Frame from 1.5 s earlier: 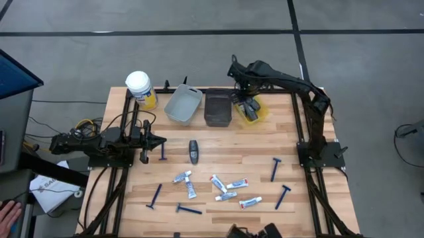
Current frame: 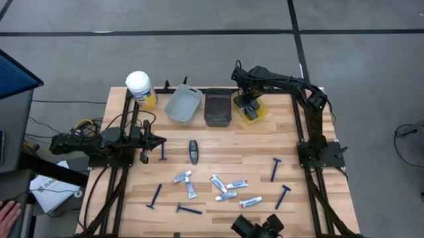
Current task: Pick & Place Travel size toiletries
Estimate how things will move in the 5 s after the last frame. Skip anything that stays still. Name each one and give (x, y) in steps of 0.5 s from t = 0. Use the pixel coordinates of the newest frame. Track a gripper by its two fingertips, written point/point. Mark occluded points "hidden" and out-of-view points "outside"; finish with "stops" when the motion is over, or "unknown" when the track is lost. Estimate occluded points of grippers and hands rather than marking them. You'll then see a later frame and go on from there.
dark gray deodorant stick: (193, 152) (193, 152) (193, 152) (193, 152) (193, 152) (193, 152) (193, 152) (194, 153) (197, 156) (199, 153) (210, 128)
robot's right gripper: (246, 103)/(253, 99) (247, 102)/(254, 97) (233, 94)/(241, 88) (203, 120)/(213, 115) (195, 129)/(207, 123) (184, 143)/(195, 137) (187, 147)/(197, 141) (188, 152)/(199, 146) (191, 156)/(199, 151) (189, 152)/(196, 148) (196, 124)/(203, 119)

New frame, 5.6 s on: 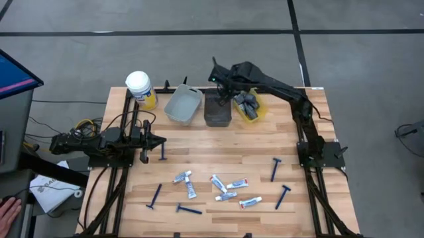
dark gray deodorant stick: (224, 97) (230, 93) (243, 94) (260, 100) (256, 116) (249, 110) (247, 109) stops
robot's right gripper: (227, 94)/(234, 88) (237, 88)/(243, 82) (235, 92)/(241, 85) (251, 99)/(258, 92) (249, 113)/(256, 109) (242, 107)/(248, 103) (241, 110)/(249, 105) (244, 100)/(253, 95) (256, 137)/(266, 134) (262, 165)/(273, 165) (267, 171)/(276, 172)

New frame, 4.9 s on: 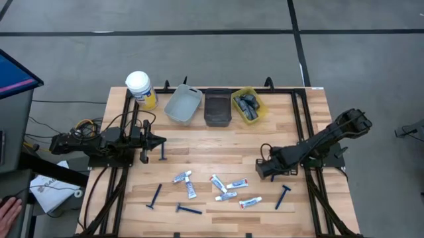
blue disposable razor: (275, 169) (269, 167) (260, 156) (237, 117) (218, 107) (215, 110) stops
robot's right gripper: (266, 170)/(277, 171) (271, 171)/(272, 171) (256, 160)/(257, 160) (235, 115)/(236, 115) (213, 103)/(214, 103) (215, 111)/(216, 110) (218, 111)/(225, 108) (230, 135)/(239, 131) (265, 186)/(276, 185) (280, 201)/(289, 201) (278, 200)/(284, 200)

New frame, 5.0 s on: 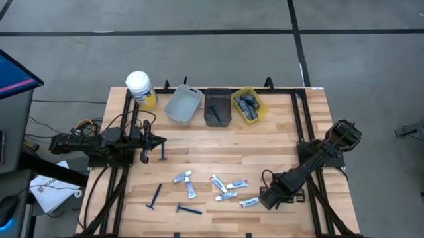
blue disposable razor: (282, 197) (275, 178) (268, 159) (238, 121) (221, 105) stops
robot's left gripper: (167, 139)/(167, 140) (167, 139)/(167, 140) (167, 139)/(167, 140) (167, 139)/(167, 140) (167, 139)/(167, 140) (167, 139)/(167, 139) (166, 139)/(166, 139) (166, 139)/(166, 139) (166, 137)/(165, 138) (162, 134)/(162, 134) (149, 123)/(148, 124)
robot's right gripper: (278, 200)/(284, 200) (275, 195)/(277, 195) (267, 163)/(267, 163) (235, 121)/(235, 120) (219, 99)/(220, 99) (218, 108)/(220, 107) (212, 105)/(219, 101) (228, 111)/(231, 104) (282, 118)/(283, 114) (292, 129)/(292, 129) (290, 142)/(290, 142)

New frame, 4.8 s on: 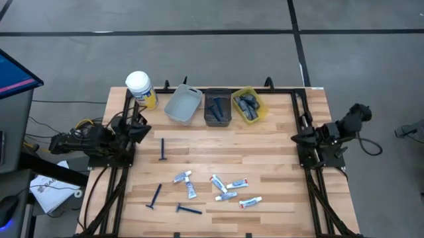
blue disposable razor: (162, 149) (162, 149) (162, 149) (162, 149) (162, 149) (162, 149) (162, 149) (162, 149) (162, 149) (164, 146) (177, 131)
robot's left gripper: (151, 126)/(151, 127) (149, 121)/(149, 122) (155, 122)/(154, 122) (153, 117)/(152, 117) (165, 110)/(165, 110) (170, 118)/(170, 118) (164, 131)/(169, 137) (153, 141)/(162, 145) (156, 147)/(164, 150) (159, 151)/(162, 152) (174, 148)/(175, 148)
robot's right gripper: (293, 139)/(293, 139) (282, 141)/(282, 141) (268, 147)/(268, 147) (266, 146)/(266, 146) (265, 141)/(265, 141) stops

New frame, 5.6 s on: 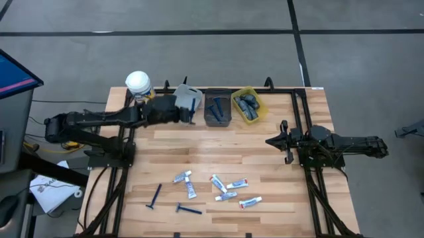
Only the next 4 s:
blue disposable razor: (192, 112) (206, 107) (217, 105) (217, 110) (221, 116) stops
robot's left gripper: (194, 110)/(194, 110) (212, 97)/(213, 97) (216, 105)/(217, 106) (216, 107)/(217, 108) (215, 105)/(219, 112) (173, 126)/(179, 134) (150, 173)/(156, 180) (156, 187)/(162, 194) (155, 187)/(161, 192)

